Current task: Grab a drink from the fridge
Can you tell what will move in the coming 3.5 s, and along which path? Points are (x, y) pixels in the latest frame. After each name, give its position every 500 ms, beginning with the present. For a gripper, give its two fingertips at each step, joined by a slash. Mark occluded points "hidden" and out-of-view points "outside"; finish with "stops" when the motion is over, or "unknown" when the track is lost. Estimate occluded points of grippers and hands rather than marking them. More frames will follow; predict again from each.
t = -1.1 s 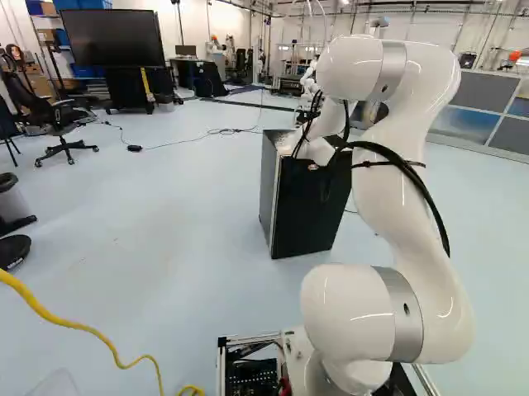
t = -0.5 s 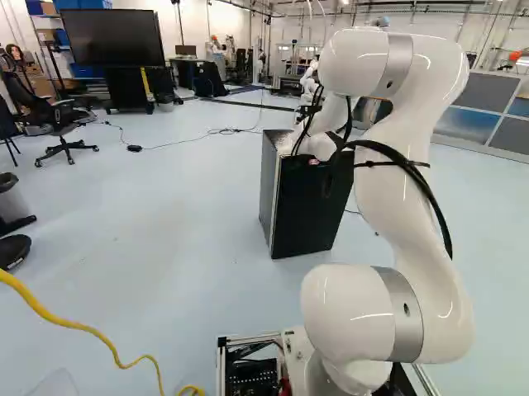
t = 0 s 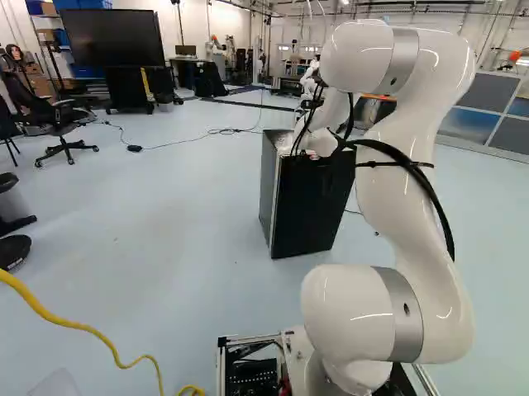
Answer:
robot's right gripper: (303, 119)/(313, 120) (302, 120)/(312, 121) (299, 122)/(310, 122) (295, 126)/(306, 127) (290, 137)/(301, 137) (286, 152)/(299, 152) (284, 165)/(297, 165) (283, 174)/(297, 174)

